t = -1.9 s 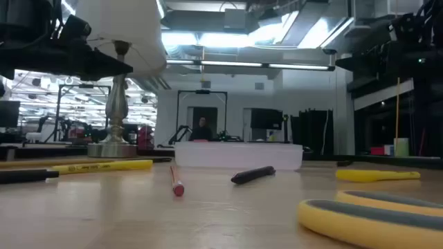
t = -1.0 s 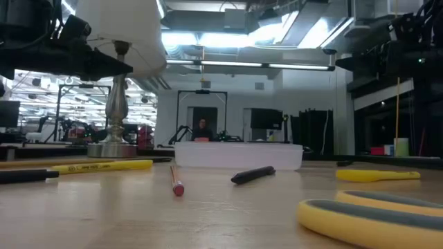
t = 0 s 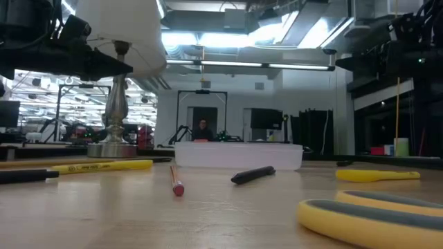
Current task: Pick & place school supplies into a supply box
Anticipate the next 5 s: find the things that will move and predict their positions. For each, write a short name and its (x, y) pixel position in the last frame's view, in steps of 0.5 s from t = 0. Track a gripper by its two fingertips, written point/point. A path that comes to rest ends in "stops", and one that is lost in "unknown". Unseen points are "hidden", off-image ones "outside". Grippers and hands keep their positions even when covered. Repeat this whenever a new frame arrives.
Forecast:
robot's left gripper: (133, 69)/(133, 69) (133, 69)/(133, 69) (133, 69)/(133, 69) (133, 69)/(133, 69) (133, 69)/(133, 69) (133, 69)/(133, 69) (133, 69)/(133, 69) (133, 67)/(133, 67) (135, 80)/(135, 80) (141, 92)/(141, 92) (147, 98)/(147, 98)
robot's right gripper: (337, 61)/(337, 61) (337, 61)/(337, 61) (337, 61)/(337, 61) (337, 61)/(337, 61) (337, 61)/(337, 61) (337, 61)/(337, 61) (337, 61)/(337, 61) (337, 68)/(337, 69) (337, 69)/(337, 69) (337, 76)/(337, 76) (337, 73)/(337, 73)

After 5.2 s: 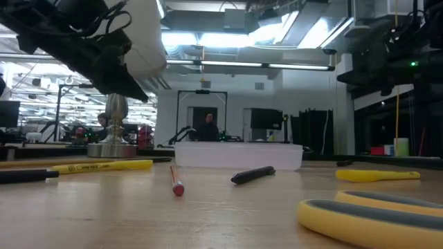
robot's left gripper: (148, 98)/(148, 98) (149, 97)/(149, 97) (163, 103)/(163, 103) (163, 105)/(164, 105) (162, 106)/(165, 106) (161, 108)/(166, 107) (149, 119)/(157, 118) (144, 146)/(152, 147) (148, 163)/(156, 165) (146, 166)/(149, 167) (149, 160)/(149, 160)

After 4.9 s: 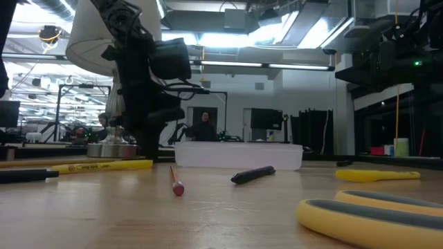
black pen: (145, 160) (142, 148) (155, 130) (179, 103) (192, 85) (207, 76) (233, 85) (229, 100) (222, 111) (230, 138) (231, 138)
robot's left gripper: (147, 164)/(148, 164) (144, 146)/(144, 147) (159, 126)/(159, 126) (184, 100)/(184, 100) (192, 84)/(192, 83) (203, 68)/(204, 68) (232, 86)/(232, 86) (226, 101)/(226, 100) (221, 111)/(221, 111) (227, 138)/(227, 138) (228, 142)/(228, 142)

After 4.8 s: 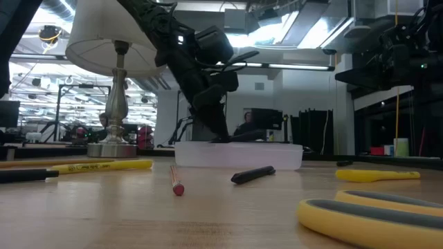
robot's left gripper: (228, 138)/(228, 138) (230, 149)/(230, 149) (233, 148)/(234, 148) (243, 120)/(245, 120) (227, 84)/(228, 84) (221, 65)/(221, 64) (206, 50)/(206, 50) (202, 47)/(202, 47) (190, 56)/(190, 56) (179, 58)/(179, 57) (179, 58)/(179, 58)
robot's right gripper: (337, 76)/(337, 76) (337, 76)/(337, 76) (337, 76)/(337, 76) (337, 75)/(337, 76) (337, 75)/(337, 75) (339, 77)/(338, 78) (339, 77)/(338, 77) (339, 78)/(338, 78) (339, 78)/(339, 79) (335, 67)/(334, 67) (328, 72)/(327, 73)

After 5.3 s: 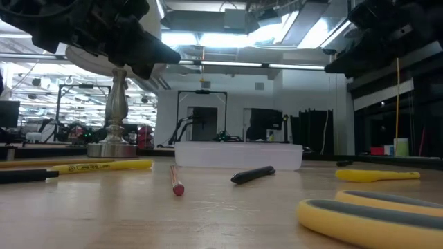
yellow utility knife: (377, 176) (377, 176) (377, 176) (377, 176) (377, 176) (377, 176) (377, 176) (379, 176) (382, 170) (367, 136) (332, 71)
robot's right gripper: (327, 69)/(326, 69) (348, 71)/(347, 72) (385, 83)/(383, 84) (402, 98)/(394, 98) (395, 96)/(376, 96) (390, 131)/(372, 129) (392, 177)/(373, 171) (389, 188)/(373, 183) (381, 185)/(376, 184) (375, 136)/(371, 136) (330, 73)/(327, 75)

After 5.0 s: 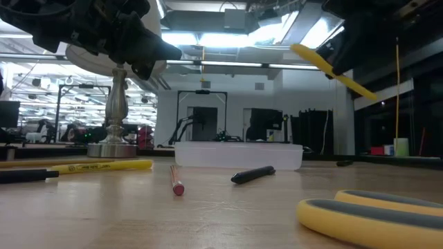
yellow utility knife: (332, 71) (295, 68) (285, 59) (263, 89) (241, 127) hidden hidden hidden hidden hidden hidden
robot's left gripper: (180, 54)/(180, 54) (180, 54)/(180, 54) (180, 54)/(180, 54) (180, 54)/(180, 54) (180, 54)/(180, 54) (180, 54)/(180, 54) (180, 54)/(180, 54) (180, 54)/(180, 54) (177, 60)/(177, 60) (168, 67)/(168, 67) (128, 75)/(128, 75)
robot's right gripper: (330, 73)/(327, 75) (291, 66)/(289, 67) (282, 59)/(281, 60) (257, 86)/(257, 87) (240, 132)/(239, 131) (242, 155)/(241, 154) (245, 156)/(243, 155) (242, 126)/(240, 126) (251, 72)/(249, 73) (267, 62)/(266, 62) (271, 74)/(271, 74)

